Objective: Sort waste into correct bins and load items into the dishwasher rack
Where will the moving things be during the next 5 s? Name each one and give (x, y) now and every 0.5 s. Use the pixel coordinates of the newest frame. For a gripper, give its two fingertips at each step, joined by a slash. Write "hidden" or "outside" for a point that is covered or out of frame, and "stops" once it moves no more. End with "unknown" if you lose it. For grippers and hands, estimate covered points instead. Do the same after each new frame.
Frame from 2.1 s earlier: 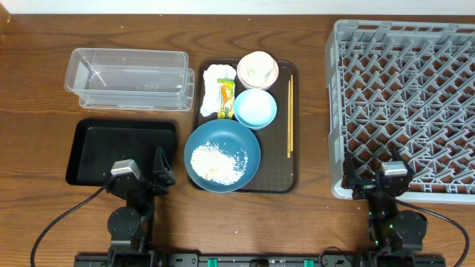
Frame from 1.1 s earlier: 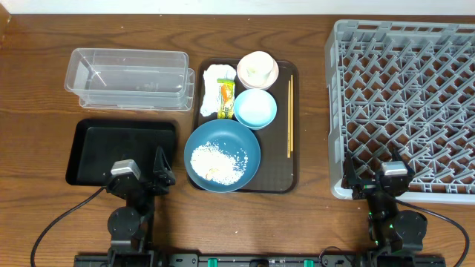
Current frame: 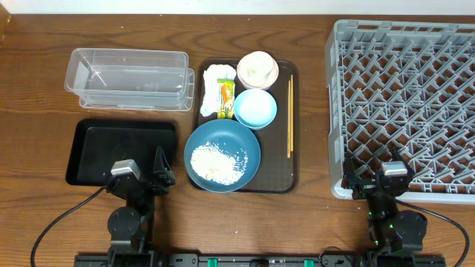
robot's left gripper: (126, 154)/(159, 148) (125, 154)/(158, 147) (138, 142)/(169, 143) (151, 134)/(182, 134) (199, 112)/(223, 112) (214, 124)/(251, 131) (249, 145)/(283, 157) (245, 145)/(280, 156) (242, 149)/(273, 160) (250, 151)/(275, 159) (249, 156)/(270, 164)

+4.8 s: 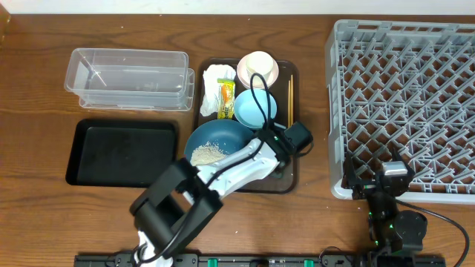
large dark blue plate: (222, 156) (222, 156) (221, 153) (219, 149) (214, 141) (174, 127) (160, 126) (154, 127) (147, 129) (135, 130) (124, 130)
white rice: (217, 164) (217, 164) (215, 159) (212, 153) (207, 146) (177, 146) (161, 148) (152, 149) (143, 151) (137, 156) (135, 157)
robot's left gripper: (248, 156)/(271, 164) (250, 157)/(266, 163) (256, 155)/(261, 157) (257, 156)/(258, 156) (257, 150)/(258, 150) (209, 108)/(210, 107) (180, 102)/(181, 101) (165, 92)/(165, 91) (142, 101)/(142, 100) (119, 106)/(119, 105) (103, 109)/(103, 108)

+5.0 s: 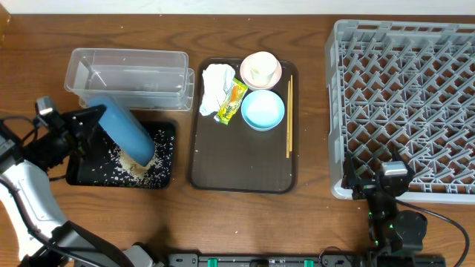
large dark blue plate: (124, 130) (121, 137) (123, 140) (160, 146) (197, 151) (226, 156) stops
robot's left gripper: (103, 109)/(103, 108) (100, 117)/(99, 116) (101, 118)/(100, 118) (137, 118)/(137, 117) (229, 145)/(230, 145) (263, 155)/(264, 155) (264, 154)/(266, 155) (251, 148)/(269, 153) (196, 90)/(224, 93) (206, 75)/(230, 79) (215, 72)/(236, 76)

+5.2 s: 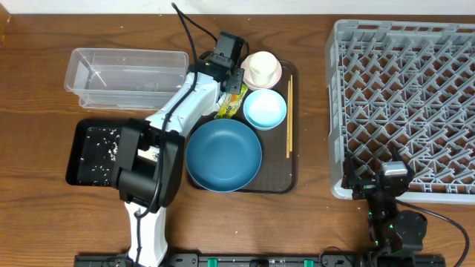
crumpled white napkin: (216, 88) (216, 88) (216, 88) (217, 84) (210, 75) hidden (134, 86) (130, 85) stops
robot's left gripper: (213, 73)/(233, 77) (208, 77)/(227, 80) (215, 80)/(219, 81) (214, 73)/(215, 73) (207, 55)/(208, 55) (130, 48)/(131, 48) (114, 57)/(125, 42) (185, 69)/(203, 65) (222, 89)/(241, 93) (222, 85)/(240, 90) (223, 89)/(241, 95)

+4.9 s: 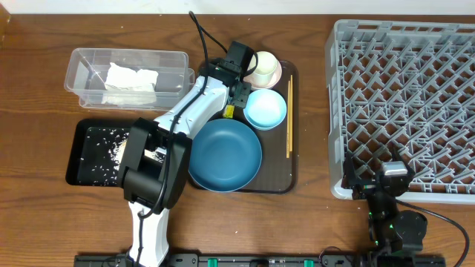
yellow snack wrapper: (232, 98) (229, 99) (228, 100) (228, 100) (227, 100) (211, 92) (173, 75) (158, 70) (157, 74) (157, 78) (157, 79)
robot's left gripper: (223, 89)/(240, 94) (225, 93)/(232, 95) (205, 59)/(209, 59) (217, 92)/(230, 94) (215, 96)/(231, 99) (222, 97)/(223, 97) (186, 50)/(187, 50) (127, 72)/(137, 52) (94, 87)/(102, 62) (38, 135)/(44, 99) (50, 139)/(56, 102)

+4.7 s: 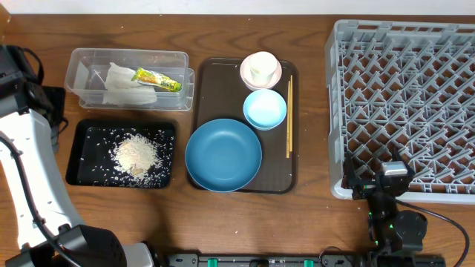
small light blue bowl: (265, 109) (265, 109) (265, 109) (265, 109) (265, 109) (265, 109) (265, 109) (265, 109) (268, 109) (328, 59) (375, 75)
robot's right gripper: (348, 153)/(390, 149) (344, 160)/(384, 139) (366, 135)/(403, 115) (289, 84)/(319, 67) (244, 112)/(274, 93) (233, 112)/(261, 104) (241, 112)/(262, 110) (244, 114)/(252, 113) (250, 109)/(250, 109) (325, 57)/(325, 57) (454, 77)/(454, 77)

